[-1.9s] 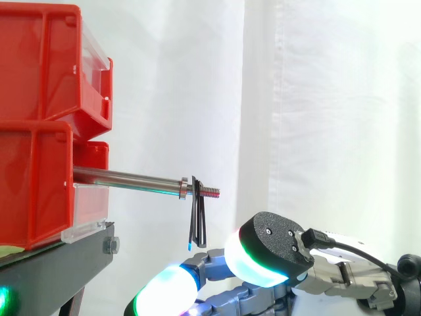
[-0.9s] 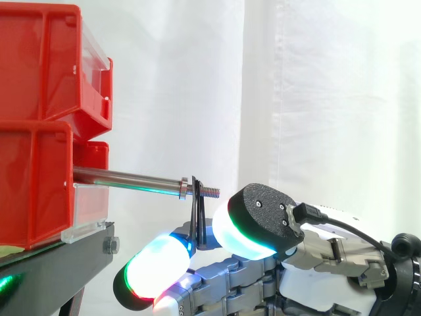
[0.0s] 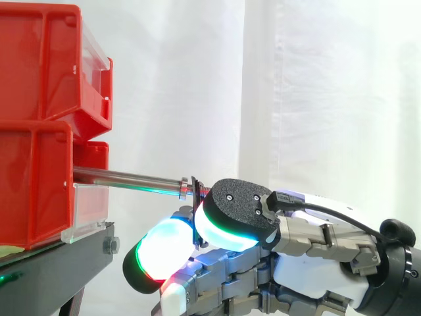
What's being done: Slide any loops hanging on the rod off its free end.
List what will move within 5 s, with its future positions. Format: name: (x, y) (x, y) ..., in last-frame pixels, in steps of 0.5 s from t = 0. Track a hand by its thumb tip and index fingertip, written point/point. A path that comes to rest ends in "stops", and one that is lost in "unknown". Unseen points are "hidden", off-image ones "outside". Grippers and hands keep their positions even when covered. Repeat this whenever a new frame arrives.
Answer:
black rubber loop: (196, 213) (194, 197) (194, 182) (213, 184) (265, 204) (310, 213) (316, 213) (319, 212) (322, 210) (327, 207) (334, 208)
black rubber loop: (201, 214) (200, 197) (201, 180) (219, 181) (268, 202) (312, 211) (318, 212) (321, 210) (325, 209) (332, 204) (338, 202)
threaded steel rod: (146, 184) (145, 178) (143, 172) (143, 174) (146, 184) stops
robot hand with glowing fingertips: (203, 224)/(180, 249) (207, 210)/(185, 227) (212, 194)/(191, 206) (234, 191)/(215, 207) (285, 206)/(272, 226) (335, 199)/(317, 225) (361, 208)/(324, 228) (360, 212)/(327, 227) (355, 207)/(329, 225) (354, 203)/(332, 223) (364, 210)/(332, 221)

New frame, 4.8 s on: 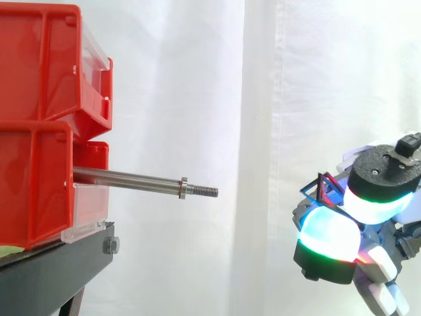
black rubber loop: (330, 202) (340, 216) (341, 215) (343, 206) (345, 200) (346, 203) (348, 205) (351, 206) (353, 211) (357, 214) (365, 223)
black rubber loop: (338, 197) (339, 209) (342, 206) (350, 192) (349, 189) (350, 198) (352, 199) (354, 200) (356, 204) (360, 208) (367, 215)
robot hand with glowing fingertips: (360, 213)/(333, 223) (370, 205)/(330, 217) (354, 190)/(332, 217) (351, 195)/(333, 214) (358, 190)/(329, 204) (355, 181)/(331, 204) (348, 183)/(333, 205) (349, 185)/(334, 204) (354, 190)/(335, 206) (349, 187)/(337, 209) (352, 195)/(343, 214)

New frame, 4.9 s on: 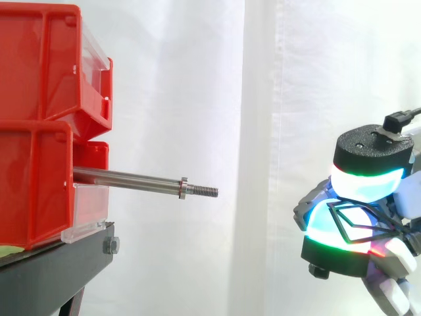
black rubber loop: (364, 223) (372, 225) (380, 228) (389, 231) (391, 226) (392, 226) (395, 227) (396, 224) (397, 208) (401, 222) (403, 229)
black rubber loop: (366, 215) (374, 217) (382, 219) (390, 222) (392, 218) (394, 217) (397, 218) (397, 217) (396, 200) (399, 209) (402, 216)
robot hand with glowing fingertips: (351, 194)/(341, 213) (357, 196)/(351, 216) (363, 198)/(360, 219) (368, 200)/(370, 223) (368, 196)/(371, 221) (372, 195)/(371, 221) (383, 196)/(373, 222) (380, 202)/(375, 221) (365, 197)/(380, 220) (371, 199)/(380, 220) (382, 203)/(380, 222)

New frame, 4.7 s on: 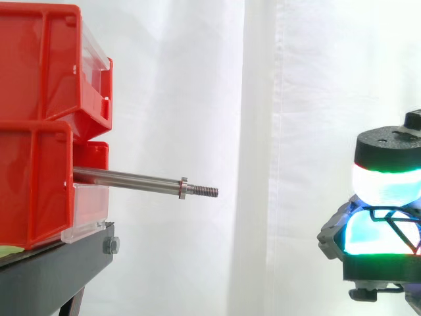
black rubber loop: (403, 227) (404, 230) (409, 234) (409, 236) (413, 236) (417, 237) (419, 235) (419, 231) (420, 230) hidden hidden
black rubber loop: (401, 215) (402, 217) (407, 223) (408, 225) (411, 226) (415, 227) (416, 227) (418, 225) (420, 226) hidden hidden
robot hand with glowing fingertips: (377, 200)/(380, 221) (386, 205)/(380, 223) (390, 199)/(382, 229) (374, 205)/(383, 230) (383, 206)/(383, 230) (392, 206)/(384, 229) (394, 207)/(385, 228) (389, 204)/(388, 226) (392, 203)/(390, 225) (406, 208)/(391, 225) (407, 198)/(405, 221)

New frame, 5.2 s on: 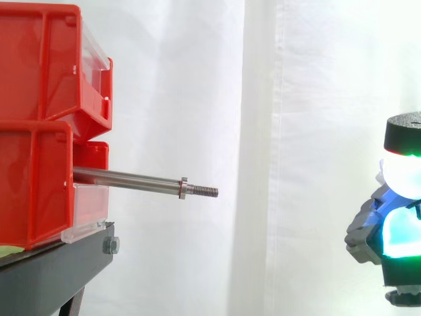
black rubber loop: hidden hidden hidden hidden hidden hidden hidden (419, 211) hidden hidden (420, 196)
black rubber loop: hidden hidden hidden hidden hidden hidden hidden (419, 209) hidden hidden (420, 198)
robot hand with glowing fingertips: (406, 192)/(412, 219) (402, 194)/(416, 219) (394, 188)/(417, 217) (405, 186)/(413, 221) (413, 189)/(410, 224) (412, 203)/(409, 223) (409, 201)/(412, 220) (403, 203)/(411, 223) (420, 202)/(408, 221) (418, 189)/(405, 212) (398, 186)/(409, 209)

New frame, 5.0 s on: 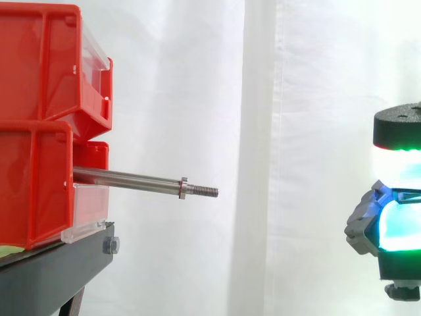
black rubber loop: (420, 196) hidden hidden hidden hidden (420, 208) hidden hidden hidden (420, 205) hidden
black rubber loop: (420, 198) hidden hidden (420, 206) (420, 208) (419, 211) (420, 215) (420, 216) (420, 219) (418, 212) (419, 208)
robot hand with glowing fingertips: (398, 186)/(409, 209) (405, 190)/(412, 211) (409, 190)/(412, 212) (403, 186)/(411, 213) (404, 184)/(410, 214) (405, 183)/(408, 215) (416, 192)/(408, 218) (420, 192)/(408, 219) (420, 194)/(408, 219) (410, 194)/(411, 214) (409, 186)/(413, 211)

